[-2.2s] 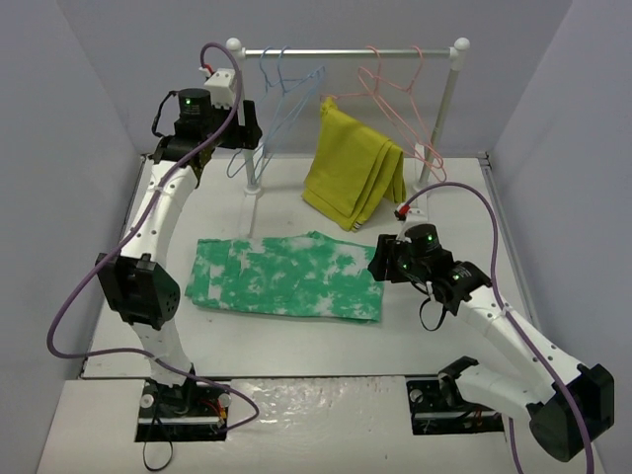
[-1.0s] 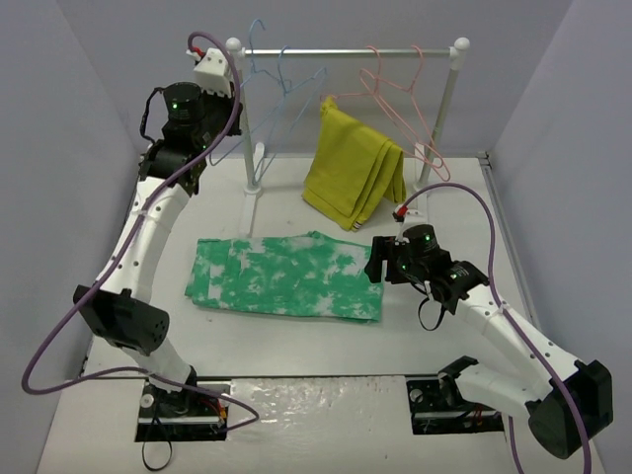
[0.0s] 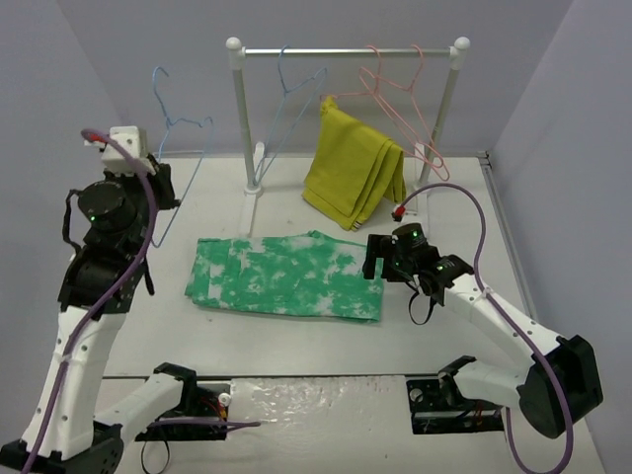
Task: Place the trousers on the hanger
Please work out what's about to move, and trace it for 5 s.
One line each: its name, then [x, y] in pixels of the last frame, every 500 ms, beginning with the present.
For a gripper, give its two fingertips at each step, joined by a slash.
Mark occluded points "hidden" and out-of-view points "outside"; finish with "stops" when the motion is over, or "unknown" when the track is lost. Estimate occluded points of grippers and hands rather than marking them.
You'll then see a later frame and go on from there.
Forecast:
blue wire hanger: [179, 161] [214, 220] [264, 241] [301, 241] [319, 239] [307, 250] [294, 267] [283, 270] [303, 259] [309, 250] [296, 242]
green tie-dye trousers: [287, 276] [287, 276] [287, 276] [290, 273] [294, 268] [277, 268] [273, 271] [273, 273] [276, 271] stops
robot's left gripper: [169, 165]/[169, 165] [187, 233]/[187, 233] [241, 238]/[241, 238] [292, 237]/[292, 237] [318, 243]/[318, 243] [311, 254]/[311, 254] [299, 272]/[299, 272] [293, 275]/[293, 275] [302, 265]/[302, 265] [313, 250]/[313, 250] [305, 246]/[305, 246]
robot's right gripper: [364, 268]/[393, 269] [366, 284]/[389, 288] [369, 280]/[372, 281] [376, 252]/[376, 252] [356, 243]/[356, 243] [313, 236]/[313, 236] [293, 251]/[293, 251] [278, 269]/[278, 269] [305, 248]/[305, 248] [320, 251]/[320, 251] [313, 264]/[313, 264]

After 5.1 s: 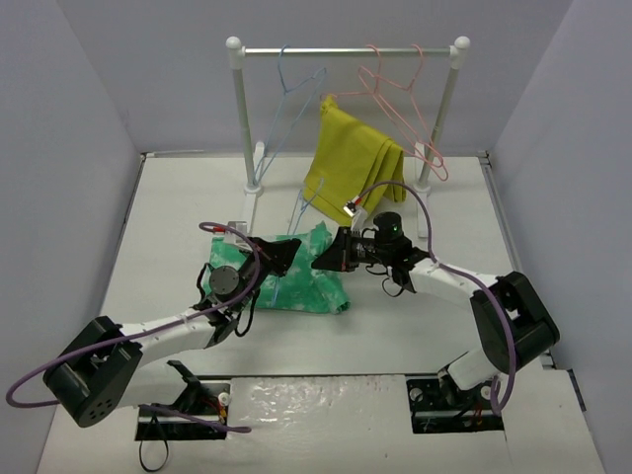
blue wire hanger: [293, 240] [299, 249] [305, 257] stops
robot's left gripper: [300, 240]/[300, 240] [310, 249]/[310, 249] [313, 255]/[313, 255] [308, 262]/[308, 262] stops
robot's right gripper: [312, 266]/[312, 266] [307, 265]/[307, 265] [301, 264]/[301, 264] [292, 261]/[292, 261] [286, 266]/[292, 266] [306, 266]/[314, 264] [314, 291]/[325, 287] [310, 305]/[325, 294] [305, 305]/[309, 301] [301, 293]/[301, 293] [303, 287]/[318, 279]

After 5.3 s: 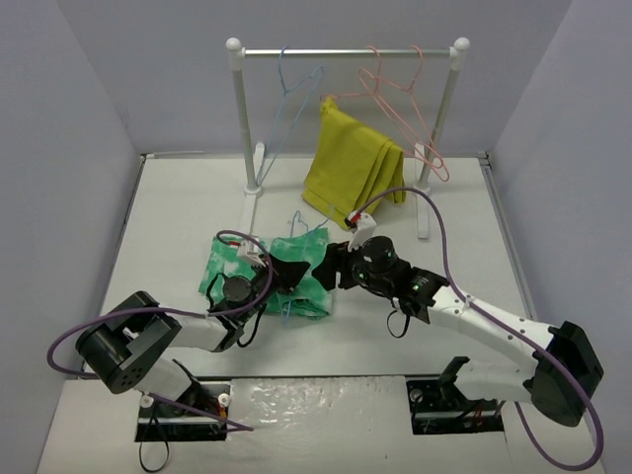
blue wire hanger: [301, 258] [302, 258] [303, 260] [306, 262] [308, 264] [309, 264] [309, 265] [309, 266] [311, 265] [319, 264] [328, 268]
robot's left gripper: [309, 261]/[309, 261] [308, 260]/[308, 260] [309, 262]/[309, 262] [311, 266]/[311, 266] [287, 257]/[302, 258] [268, 286]/[287, 281] [276, 287]/[292, 281] [279, 291]/[289, 287] [285, 290]/[295, 286] [288, 274]/[288, 274] [296, 253]/[296, 253]
robot's right gripper: [313, 272]/[329, 266] [304, 238]/[324, 239] [301, 232]/[315, 234] [303, 232]/[303, 232] [305, 234]/[305, 234] [305, 235]/[305, 235] [306, 237]/[306, 237] [306, 237]/[306, 237] [307, 237]/[307, 237] [319, 236]/[319, 236] [338, 241]/[338, 241]

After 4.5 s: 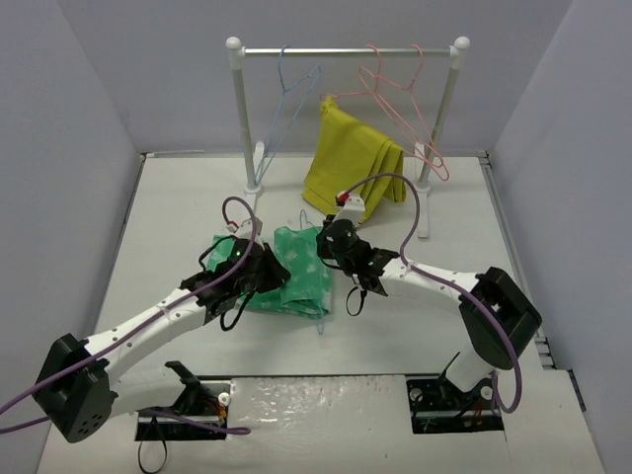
blue wire hanger: [320, 264] [329, 269] [345, 261] [349, 262] [356, 263] [360, 264] [372, 266] [382, 266] [382, 255] [377, 225] [353, 205]
green tie-dye trousers: [272, 274] [276, 267] [292, 264] [294, 264] [303, 266] [309, 269] [323, 276] [334, 281] [336, 277] [345, 258] [344, 245]
robot's left gripper: [288, 274]/[288, 274] [296, 253]/[296, 253] [314, 244]/[314, 244] [308, 241]/[308, 241] [279, 250]/[279, 250] [272, 262]/[273, 262] [249, 252]/[268, 252] [315, 255]/[326, 255] [291, 301]/[299, 300] [273, 267]/[285, 267] [298, 224]/[312, 224]
robot's right gripper: [319, 236]/[319, 236] [338, 241]/[338, 241] [357, 237]/[357, 237] [362, 239]/[362, 239] [375, 240]/[375, 240] [377, 241]/[377, 241] [382, 243]/[382, 243] [381, 244]/[381, 244] [382, 240]/[382, 240] [380, 196]/[380, 196] [350, 166]/[350, 166]

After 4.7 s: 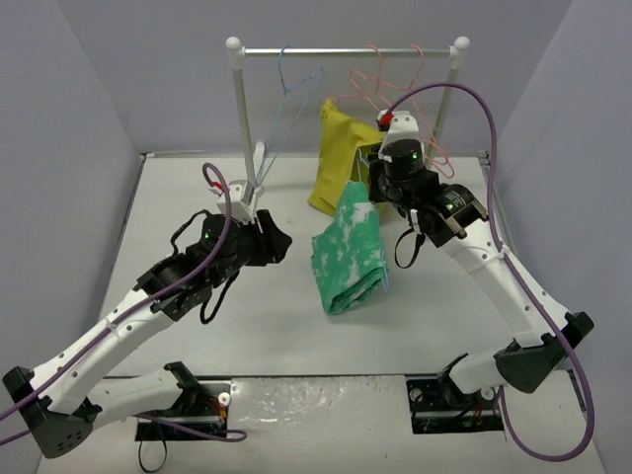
blue wire hanger: [374, 212] [343, 201] [336, 199] [323, 204] [303, 213] [283, 222] [279, 212] [279, 179] [292, 144] [298, 105] [308, 105]
green tie-dye trousers: [350, 249] [341, 243] [337, 240] [329, 245] [313, 255] [297, 266] [287, 259] [269, 237] [292, 212] [297, 171] [304, 167]
pink wire hanger: [381, 115] [363, 118] [364, 119] [365, 119] [363, 119] stops
robot's left gripper: [275, 239]/[289, 239] [327, 222]/[345, 224] [333, 226]/[358, 231] [333, 225]/[335, 225] [304, 236]/[304, 236] [282, 243]/[282, 243] [271, 227]/[271, 227] [276, 184]/[276, 184] [291, 158]/[291, 158] [295, 105]/[295, 105] [303, 123]/[303, 123]
robot's right gripper: [368, 177]/[368, 177] [336, 164]/[336, 164] [330, 160]/[330, 160] [323, 162]/[323, 162] [303, 173]/[303, 173] [282, 172]/[317, 171] [330, 163]/[372, 163] [376, 184]/[418, 188] [390, 198]/[431, 202] [414, 213]/[455, 219] [425, 219]/[467, 226]

